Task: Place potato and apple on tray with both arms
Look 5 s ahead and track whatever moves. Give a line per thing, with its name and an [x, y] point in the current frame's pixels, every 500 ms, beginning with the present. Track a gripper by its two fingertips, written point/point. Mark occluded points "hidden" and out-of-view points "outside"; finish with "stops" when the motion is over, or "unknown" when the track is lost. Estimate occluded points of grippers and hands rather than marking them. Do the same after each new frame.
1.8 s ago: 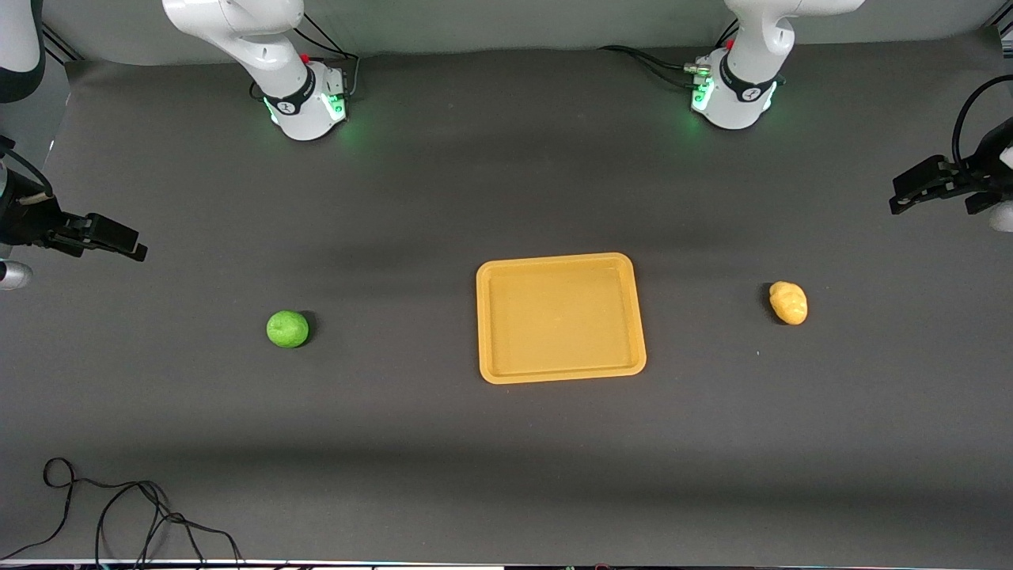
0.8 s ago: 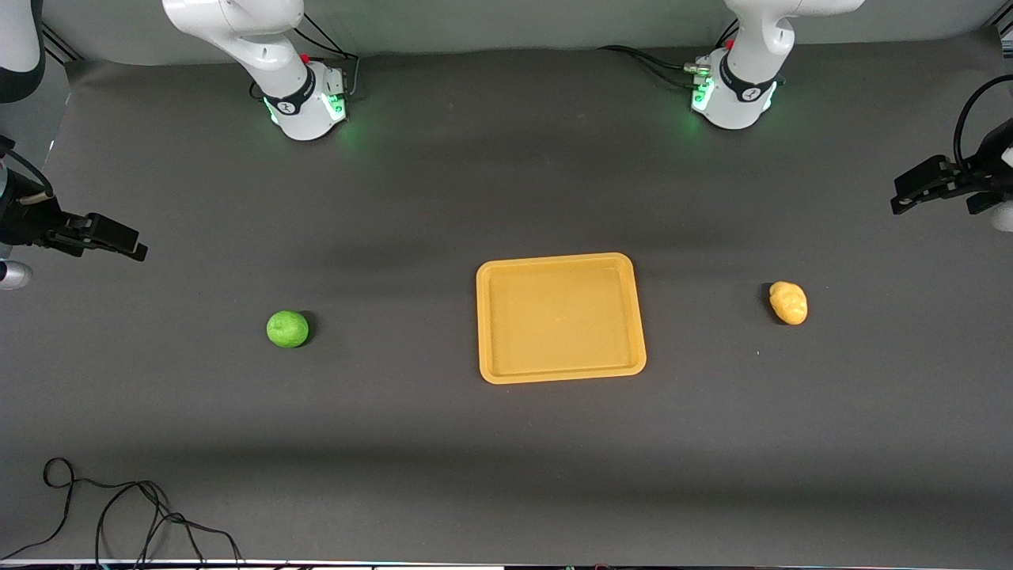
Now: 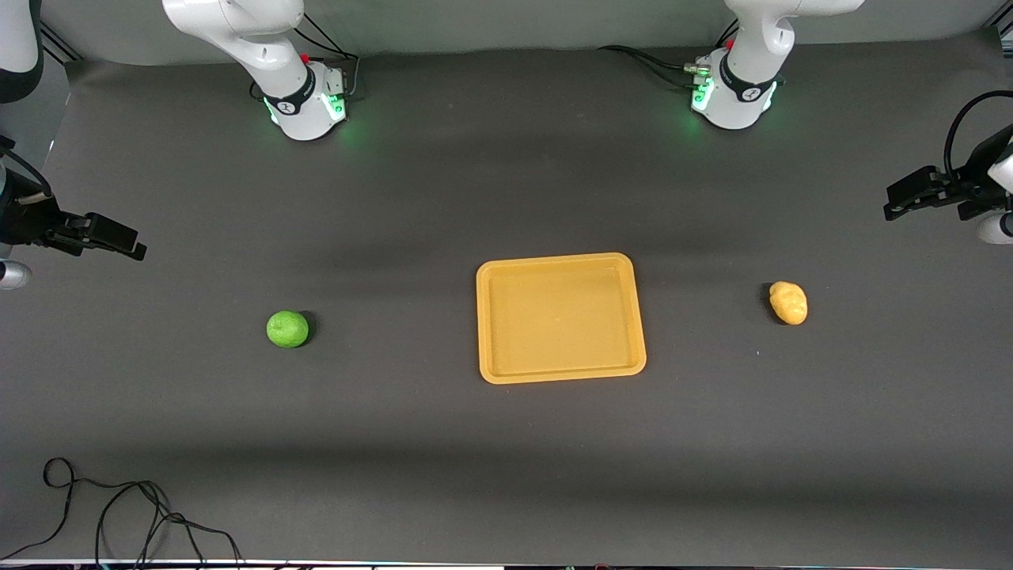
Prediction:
yellow potato: [788, 302] [788, 302] [788, 302] [788, 302] [788, 302] [788, 302] [788, 302] [786, 302] [769, 294] [705, 279] [639, 268]
robot's left gripper: [890, 214]/[959, 213] [872, 239]/[937, 238] [829, 276]/[886, 278] [812, 305]/[863, 309] [787, 323]/[831, 325] [778, 326]/[821, 328] [772, 318]/[814, 320] [775, 311]/[807, 313] [763, 307]/[789, 308] [716, 285]/[743, 282] [621, 278]/[647, 272]

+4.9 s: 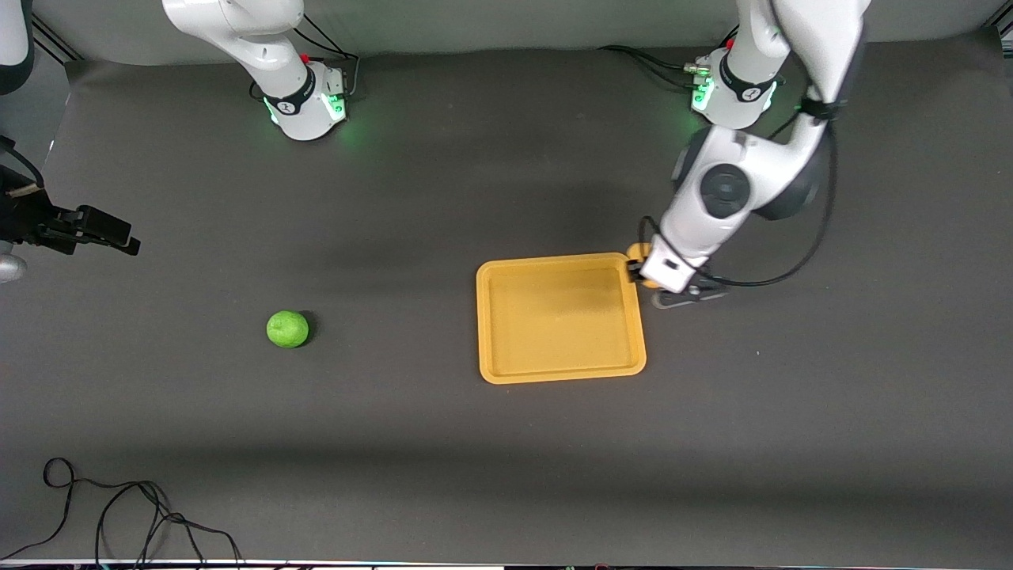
yellow potato: [646, 266] [614, 277] [589, 286] [594, 293] stops
robot's left gripper: [640, 278]/[666, 272] [583, 282]/[607, 275] [585, 295]/[607, 288] [592, 305]/[614, 297] [595, 308]/[618, 299] [592, 310]/[630, 295] [690, 261]/[745, 253] [839, 227]/[905, 228] [879, 212]/[943, 211] [902, 214]/[968, 214] [894, 215]/[959, 216]
robot's right gripper: [77, 248]/[135, 249] [74, 248]/[132, 249] [71, 248]/[130, 249] [66, 247]/[125, 250] [66, 247]/[124, 250] [66, 247]/[125, 249] [68, 247]/[126, 249] [92, 250]/[151, 248] [167, 306]/[218, 305] [239, 323]/[282, 322] [256, 328]/[297, 327]

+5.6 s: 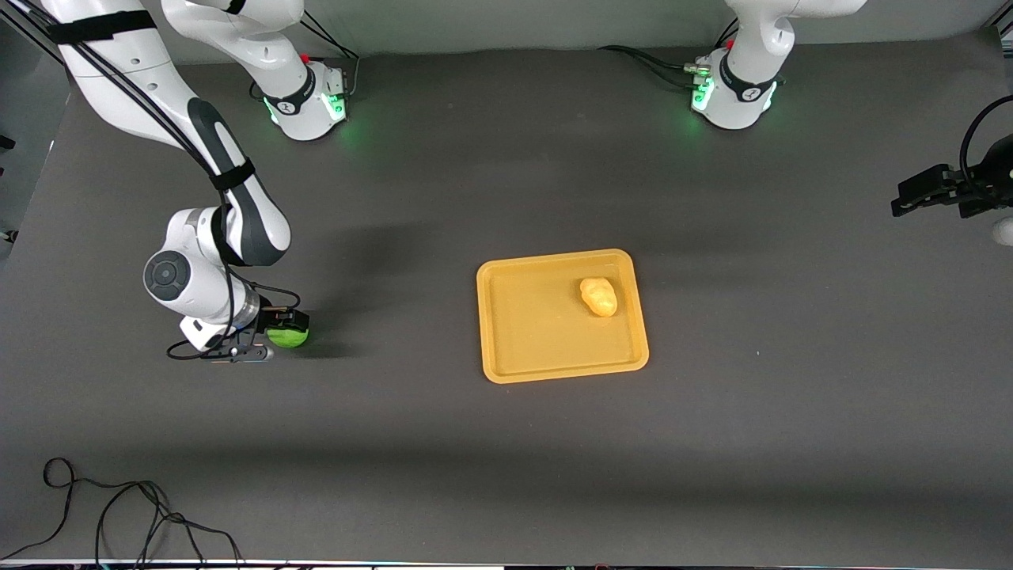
green apple: [286, 329] [278, 328] [291, 303] [430, 280] [527, 285] [537, 302] stops
robot's left gripper: [897, 209]/[960, 211] [904, 211]/[970, 209] [902, 211]/[968, 209] [903, 211]/[972, 208] stops
robot's right gripper: [263, 328]/[301, 328] [262, 331]/[293, 330] [238, 303]/[276, 301] [423, 277]/[463, 279] [499, 286]/[534, 291] [517, 301]/[550, 305] [519, 303]/[552, 307] [517, 308]/[549, 311] [517, 309]/[551, 313] [513, 308]/[557, 313] [423, 264]/[481, 268]

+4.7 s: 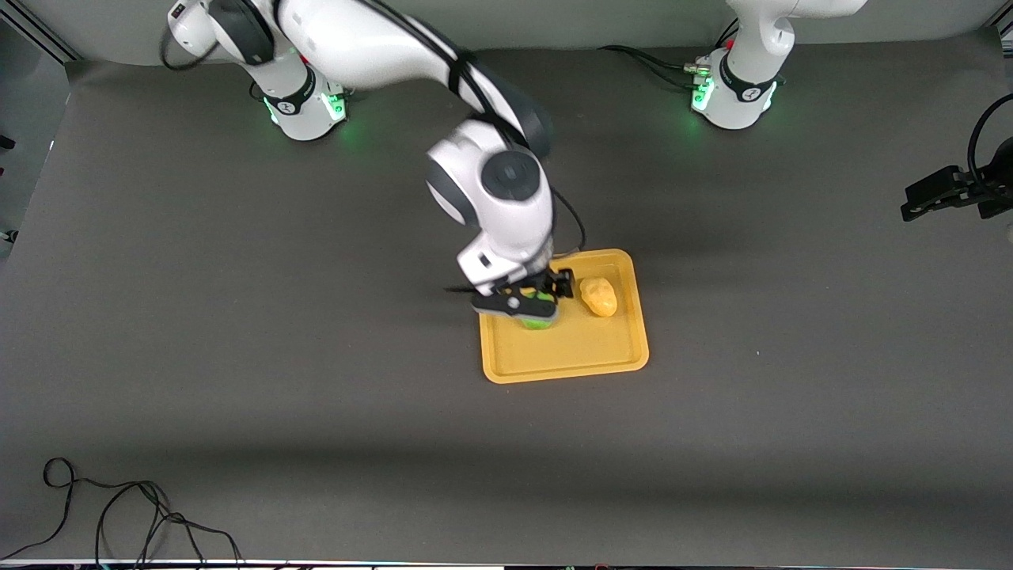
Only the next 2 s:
robot's right gripper: [504, 294]/[552, 301] [348, 255]/[408, 259] [170, 235]/[231, 236] [57, 246]/[117, 248] [63, 247]/[125, 247]

